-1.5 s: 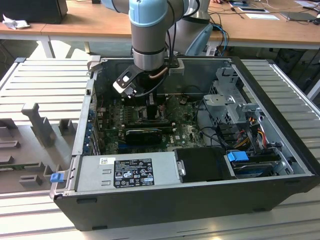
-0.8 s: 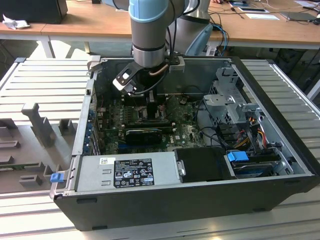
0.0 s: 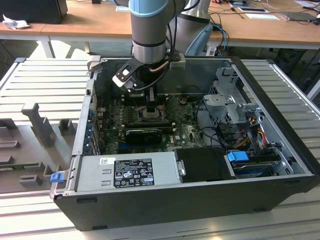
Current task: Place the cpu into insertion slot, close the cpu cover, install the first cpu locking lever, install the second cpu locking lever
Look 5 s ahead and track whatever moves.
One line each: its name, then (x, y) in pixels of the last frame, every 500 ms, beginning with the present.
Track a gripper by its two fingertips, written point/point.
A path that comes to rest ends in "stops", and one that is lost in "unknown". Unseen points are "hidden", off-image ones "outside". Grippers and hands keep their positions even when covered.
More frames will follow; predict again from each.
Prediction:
gripper: (151, 114)/(150, 107) (151, 110)/(151, 110) (151, 110)/(151, 110) (151, 109)/(151, 109) (152, 110)/(152, 110) (155, 110)/(155, 110) (156, 107)/(156, 107) (156, 106)/(156, 106) stops

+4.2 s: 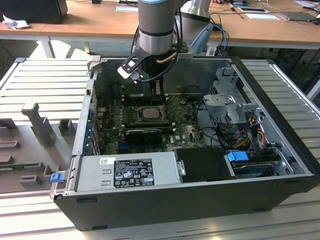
gripper: (156, 105)/(156, 105) (156, 105)/(156, 104) (156, 104)/(156, 104) (156, 103)/(156, 103) (156, 102)/(156, 102) (156, 102)/(156, 101) (156, 101)/(156, 100) (156, 99)/(156, 99) (156, 97)/(156, 97) stops

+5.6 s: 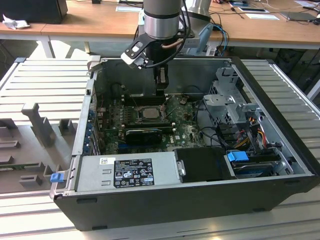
gripper: (160, 96)/(160, 96) (161, 96)/(161, 96) (161, 96)/(161, 95) (162, 95)/(162, 95) (163, 95)/(163, 95) (165, 95)/(165, 95) (166, 95)/(166, 95) (167, 95)/(167, 95) (169, 95)/(169, 95) (171, 95)/(171, 95) (174, 95)/(174, 95)

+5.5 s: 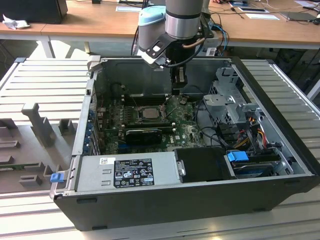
metal CPU socket cover: (171, 106) (171, 106) (171, 106) (171, 106) (171, 106) (171, 106) (171, 106) (169, 105) (167, 105) stops
gripper: (175, 95)/(175, 95) (178, 95)/(178, 95) (181, 95)/(181, 95) (181, 96)/(181, 95) (183, 97)/(183, 97) (183, 100)/(183, 100) (180, 102)/(180, 102) (178, 102)/(178, 102) (176, 102)/(176, 102) (173, 102)/(173, 102) (173, 102)/(173, 102)

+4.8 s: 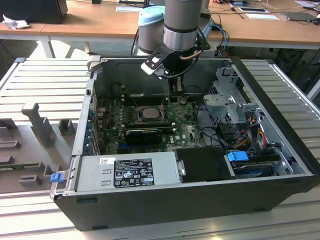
metal CPU socket cover: (166, 104) (164, 104) (163, 104) (156, 110) (151, 113) stops
gripper: (173, 102)/(173, 102) (171, 102)/(171, 102) (169, 102)/(169, 102) (166, 102)/(166, 102) (162, 104)/(162, 104) (159, 106)/(159, 106) (154, 108)/(154, 107) (151, 108)/(151, 108) stops

